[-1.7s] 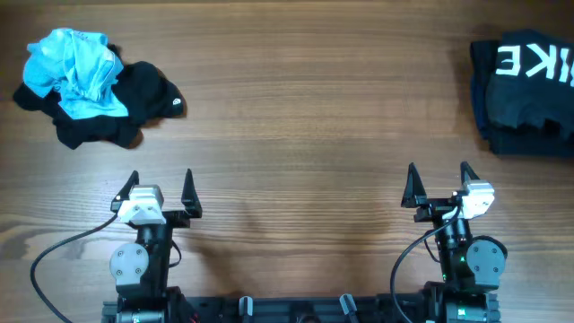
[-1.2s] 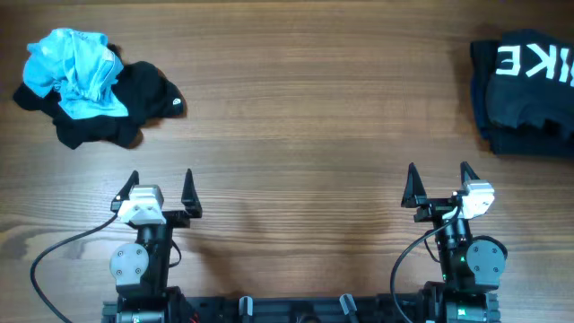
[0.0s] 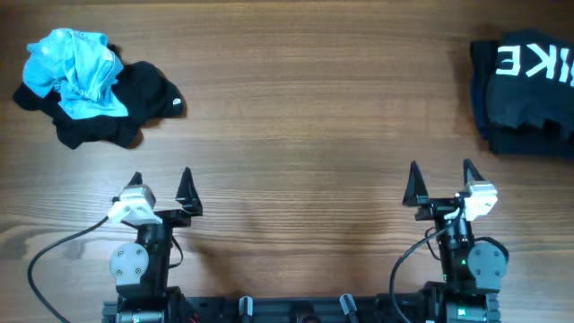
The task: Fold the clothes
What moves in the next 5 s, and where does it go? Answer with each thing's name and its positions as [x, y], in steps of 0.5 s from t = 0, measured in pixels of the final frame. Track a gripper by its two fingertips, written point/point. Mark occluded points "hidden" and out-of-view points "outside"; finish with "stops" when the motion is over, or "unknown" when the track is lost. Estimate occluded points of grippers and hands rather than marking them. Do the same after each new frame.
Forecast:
light blue t-shirt: [75, 73] [75, 73] [75, 73] [75, 73] [75, 73] [75, 73] [81, 64] [88, 53] [115, 45] [175, 41] [213, 49]
robot's left gripper: [140, 174]/[185, 169] [135, 155]/[178, 144] [122, 106]/[171, 92] [110, 101]/[160, 86] [30, 83]/[78, 57] [57, 84]/[88, 63] [84, 101]/[103, 84] [93, 61]/[93, 61] outside outside outside
robot's right gripper: [415, 162]/[464, 160] [414, 138]/[463, 131] [388, 79]/[424, 69] [371, 88]/[407, 91] [379, 79]/[423, 87] [373, 87]/[415, 92] [371, 95]/[413, 100] [371, 94]/[413, 99] [358, 86]/[390, 86] [326, 104]/[354, 85] [282, 106]/[303, 71]

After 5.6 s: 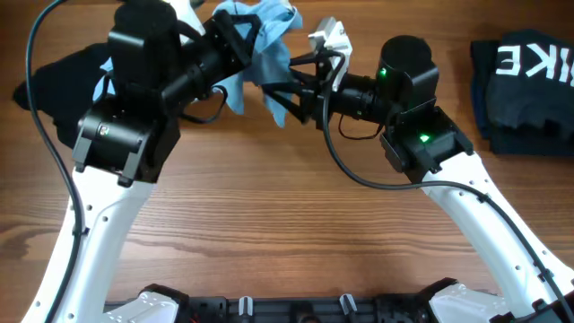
light blue t-shirt: [228, 62] [229, 88] [262, 73] [264, 74] [277, 146] [288, 142] [296, 124] stops
robot's left gripper: [256, 20]/[256, 20] [228, 6]/[232, 3] outside outside [2, 59]/[2, 59] outside outside outside [189, 36]/[229, 27] [184, 125]/[224, 114] [175, 165]/[224, 145]
robot's right gripper: [268, 85]/[278, 69] [294, 77]/[295, 77] [386, 54]/[386, 54] [471, 28]/[472, 28] outside [488, 7]/[488, 7] outside [381, 1]/outside [390, 21]/[429, 22] [387, 77]/[425, 86] [395, 131]/[444, 142]

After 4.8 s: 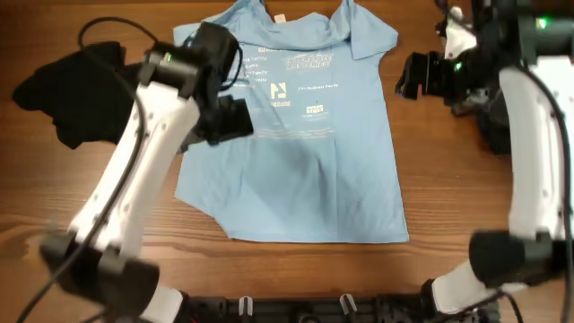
light blue t-shirt: [292, 124] [292, 124] [292, 124] [292, 124] [292, 124] [292, 124] [294, 124] [301, 124] [321, 131] [336, 138] [336, 138]
robot's left gripper: [188, 144]/[238, 133] [184, 209]/[224, 183] [196, 232]/[226, 208] [201, 220]/[210, 212] [199, 223]/[214, 211] [206, 218]/[206, 218] [181, 194]/[212, 166] [171, 162]/[205, 136] [173, 152]/[205, 129] [176, 127]/[210, 108] [129, 125]/[160, 98]
robot's right gripper: [397, 94]/[443, 102] [382, 179]/[424, 193] [377, 194]/[415, 210] [382, 198]/[415, 212] [398, 208]/[403, 211] [390, 214]/[391, 214] [381, 211]/[381, 211] [380, 197]/[380, 198] [455, 195]/[456, 196] [430, 140]/[445, 150] [310, 176]/[320, 175]

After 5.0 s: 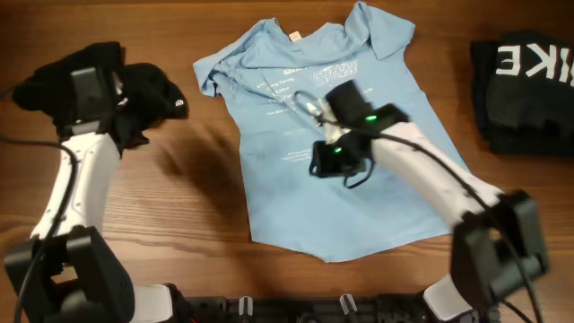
light blue t-shirt: [336, 138] [335, 144] [332, 154] [329, 163] [328, 166] [326, 169] [324, 170] [320, 172] [311, 172] [297, 176] [304, 165]
robot's left gripper: [132, 125]/[163, 98] [123, 122]/[151, 94] [114, 121]/[142, 91] [72, 135]/[91, 100] [148, 77]/[182, 65] [189, 96]/[223, 92] [195, 98]/[200, 97] [166, 128]/[170, 127] [152, 139]/[153, 139] [130, 136]/[130, 136] [133, 142]/[134, 142]
robot's right gripper: [312, 172]/[324, 172] [296, 207]/[297, 206] [299, 216]/[299, 216] [296, 254]/[296, 254] [296, 152]/[321, 146] [326, 131]/[353, 129] [323, 126]/[351, 123] [312, 112]/[332, 109] [334, 118]/[334, 118] [355, 144]/[355, 144] [360, 137]/[360, 137]

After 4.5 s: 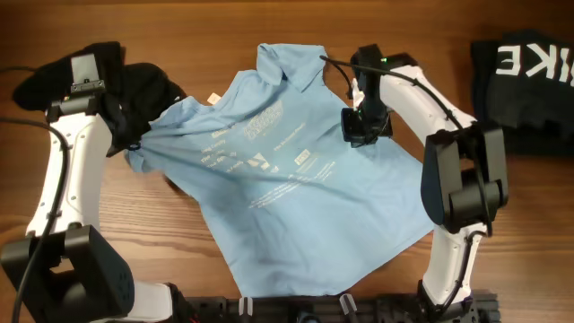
light blue t-shirt: [296, 176] [304, 164] [315, 151] [325, 144] [327, 144] [326, 144] [326, 144] [325, 143] [321, 142] [317, 140] [308, 136]
robot's left gripper: [130, 136]/[130, 136] [134, 144]/[134, 144] [157, 159]/[157, 159] [203, 209]/[204, 208] [172, 180]/[194, 166] [150, 137]/[181, 118] [166, 111]/[193, 107] [231, 123]/[231, 123] [235, 124]/[235, 124] [219, 117]/[219, 117] [167, 114]/[167, 114]
robot's right gripper: [354, 145]/[355, 145] [361, 135]/[361, 135] [372, 86]/[372, 86] [387, 80]/[387, 80] [386, 65]/[414, 69] [348, 74]/[372, 76] [315, 189]/[341, 189] [321, 229]/[322, 229] [336, 240]/[336, 241] [377, 234]/[379, 235] [412, 207]/[413, 209]

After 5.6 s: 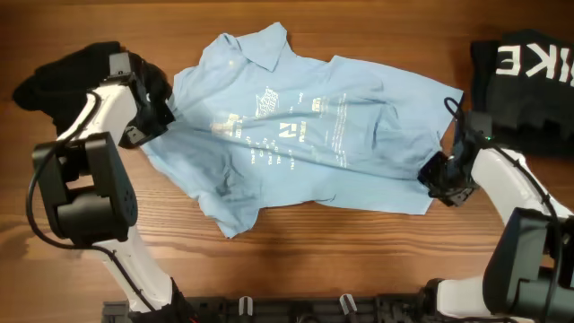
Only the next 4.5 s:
light blue t-shirt: [296, 131] [296, 131] [296, 131] [296, 131] [296, 131] [296, 131] [296, 131] [296, 131] [296, 136] [296, 146]
robot's left gripper: [162, 131]/[162, 131] [127, 136]/[159, 117] [183, 182]/[211, 168] [193, 213]/[216, 201] [201, 207]/[215, 199] [215, 206]/[215, 206] [205, 223]/[205, 223] [189, 203]/[205, 190] [206, 202]/[206, 202] [185, 213]/[185, 213]
robot's right gripper: [424, 183]/[437, 195] [384, 174]/[412, 186] [356, 193]/[396, 211] [365, 188]/[404, 209] [364, 185]/[403, 206] [364, 183]/[402, 204] [362, 177]/[400, 196] [389, 182]/[420, 203] stops

